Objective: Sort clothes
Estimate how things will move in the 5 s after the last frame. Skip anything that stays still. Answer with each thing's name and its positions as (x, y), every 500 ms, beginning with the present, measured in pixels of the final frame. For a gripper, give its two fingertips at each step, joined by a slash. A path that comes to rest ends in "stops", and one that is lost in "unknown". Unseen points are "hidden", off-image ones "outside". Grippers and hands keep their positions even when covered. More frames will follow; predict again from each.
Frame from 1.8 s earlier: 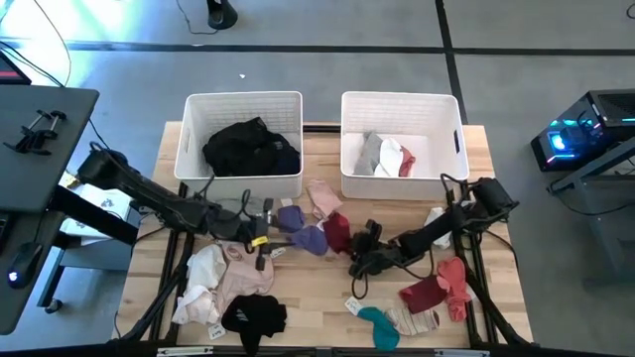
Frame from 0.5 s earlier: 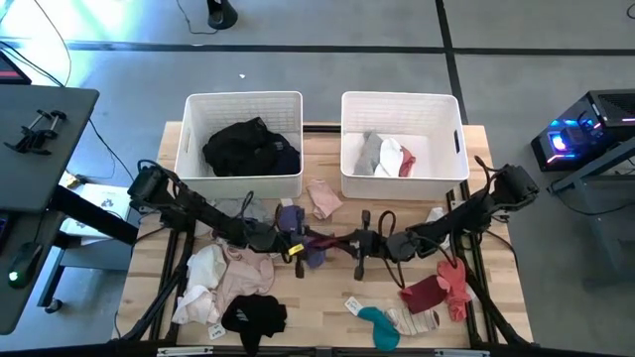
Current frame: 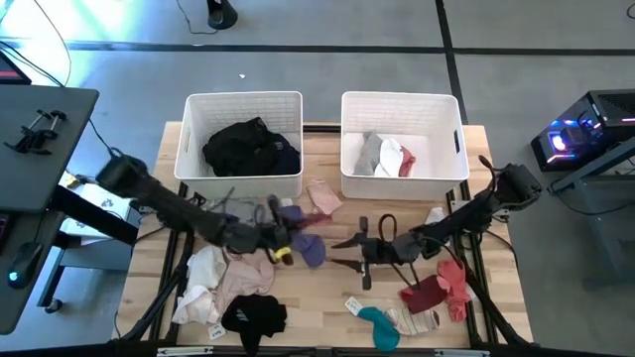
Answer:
maroon sock with pink toe: (314, 219) (259, 139) (241, 132) (235, 140) (231, 142) stops
white sock: (438, 226) (438, 226) (438, 226) (438, 226) (438, 226) (438, 226) (438, 226) (438, 226) (425, 229) (404, 235) (383, 240)
robot's left gripper: (311, 219)/(311, 219) (256, 134)/(256, 134) (234, 131)/(236, 133) (235, 122)/(245, 133) (279, 196)/(277, 207) (288, 228)/(286, 237) (302, 239)/(301, 248) stops
robot's right gripper: (331, 259)/(331, 248) (330, 254)/(330, 243) (328, 249)/(329, 238) (328, 248)/(329, 237) (335, 251)/(337, 241) (386, 305)/(385, 295) (433, 251)/(435, 249) (432, 237)/(441, 233) (431, 236)/(444, 232) (428, 243)/(429, 242) (389, 244)/(389, 244)

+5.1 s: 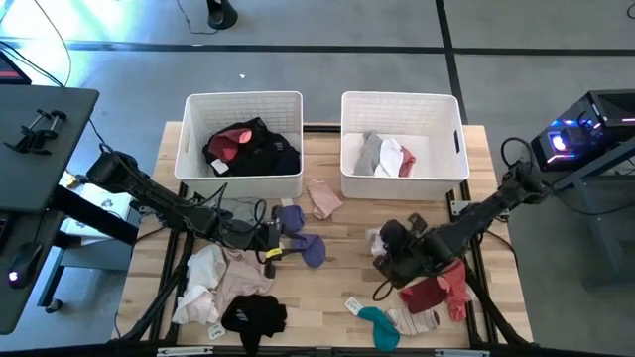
white sock: (379, 241) (386, 205) (392, 169) (395, 154) stops
coral sock: (451, 278) (451, 278) (451, 278) (451, 278) (451, 278) (451, 278) (451, 279) (435, 273) (407, 245) (380, 226) (368, 234)
coral sock: (455, 297) (455, 297) (455, 297) (455, 297) (455, 297) (455, 297) (455, 299) hidden hidden (375, 235) (365, 243)
maroon sock with pink toe: (423, 294) (423, 294) (423, 294) (423, 294) (423, 294) (423, 294) (422, 295) (412, 289) (401, 283) stops
robot's right gripper: (383, 237)/(383, 237) (388, 167)/(388, 167) (407, 114)/(407, 114) (398, 136)/(408, 126) (384, 218)/(391, 205) (445, 269)/(456, 261) (450, 270)/(458, 265) (434, 256)/(435, 256) (403, 226)/(403, 226) (386, 221)/(386, 221) (367, 238)/(367, 237)

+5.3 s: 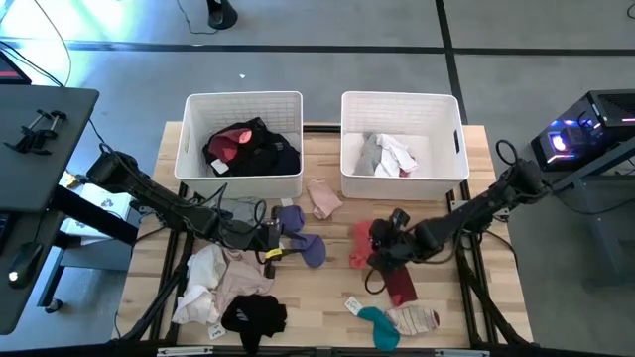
coral sock: (363, 238) (362, 237) (363, 232) (367, 199) (386, 152) (387, 165) stops
coral sock: (362, 247) (362, 247) (363, 247) (364, 245) (364, 245) (364, 245) (364, 245) (363, 245) (355, 245) (373, 166) (374, 165)
robot's right gripper: (369, 238)/(373, 232) (376, 261)/(378, 250) (376, 252)/(377, 251) (378, 186)/(378, 186) (395, 146)/(399, 142) (384, 166)/(392, 157) (370, 243)/(372, 232) (360, 256)/(361, 251) (355, 248)/(355, 248) (375, 161)/(376, 161) (384, 150)/(388, 144)

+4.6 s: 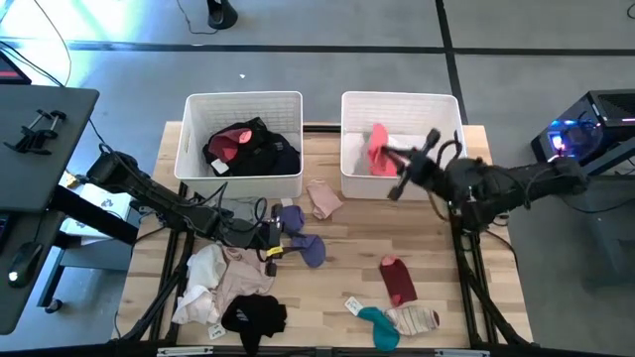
coral sock: (378, 146) (374, 165) stops
maroon sock with pink toe: (398, 281) (398, 281) (398, 281) (392, 278) (364, 267) (336, 255) (310, 227) (286, 173) (252, 133) stops
robot's left gripper: (307, 239)/(306, 247) (307, 239)/(306, 247) (307, 239)/(306, 247) (307, 238)/(307, 246) (317, 238)/(316, 247) (327, 229)/(328, 240) (327, 241)/(327, 242) (298, 184)/(298, 184) (251, 113)/(254, 116) (248, 130)/(257, 140) (288, 191)/(289, 203)
robot's right gripper: (382, 147)/(382, 147) (378, 165)/(381, 158) (382, 261)/(383, 255) (383, 264)/(383, 263) (342, 223)/(342, 223) (326, 237)/(326, 237) (325, 243)/(325, 241) (348, 224)/(353, 215) (346, 230)/(351, 221) (365, 273)/(367, 263) (426, 328)/(432, 322)

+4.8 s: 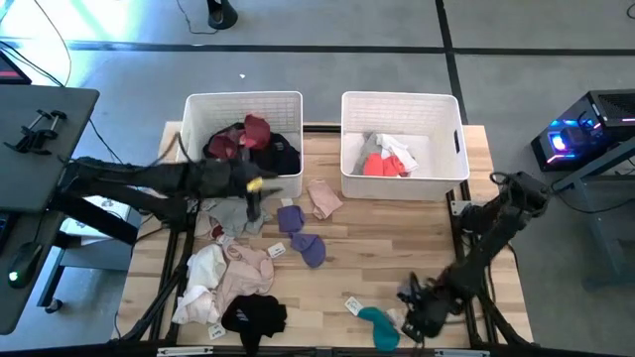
beige striped sock: (413, 319) (395, 299) (390, 243) (402, 166) (427, 167) (426, 167) (426, 168) (426, 168) (426, 168) hidden hidden
teal sock: (379, 326) (378, 327) (378, 327) (378, 327) (378, 327) (378, 327) (377, 327) (370, 317) (358, 243) (389, 149) (393, 150)
robot's left gripper: (280, 176)/(282, 187) (296, 203)/(296, 215) (300, 209)/(299, 221) (300, 210)/(299, 222) (305, 216)/(305, 228) (311, 221)/(310, 233) stops
robot's right gripper: (408, 322)/(412, 313) (424, 322)/(428, 318) (392, 249)/(392, 249) (414, 161)/(415, 161) (433, 139)/(445, 136) (364, 226)/(367, 213) (378, 329)/(377, 316) (372, 310)/(371, 307) (360, 249)/(360, 248) (399, 144)/(400, 143) (383, 152)/(390, 144)

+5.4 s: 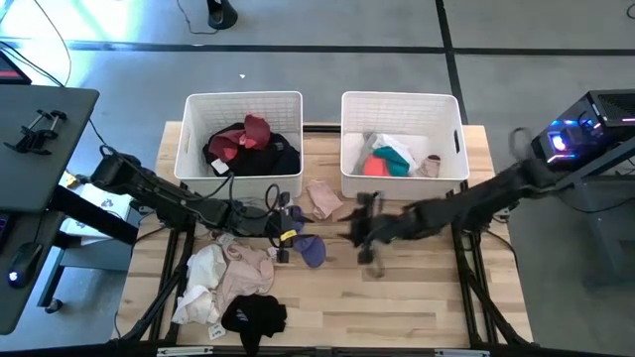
pale pink sock: (323, 198) (323, 198) (324, 203) (324, 205) (322, 213) (317, 225) (364, 168) (397, 138) (400, 154) (403, 171) (403, 171)
robot's left gripper: (314, 223)/(314, 235) (300, 212)/(302, 224) (299, 215)/(301, 226) (299, 216)/(301, 227) (299, 216)/(301, 227) (298, 216)/(300, 227) (298, 216)/(300, 227) (298, 216)/(300, 227) (297, 214)/(299, 225) (292, 229)/(292, 240) (296, 220)/(298, 227)
robot's right gripper: (337, 231)/(337, 220) (323, 217)/(326, 209) (334, 222)/(334, 221) (341, 228)/(341, 228) (328, 216)/(332, 206) (332, 233)/(332, 231) (375, 177)/(376, 177) (406, 144)/(407, 143) (387, 161)/(396, 153) (353, 243)/(356, 232) (344, 242)/(347, 231)

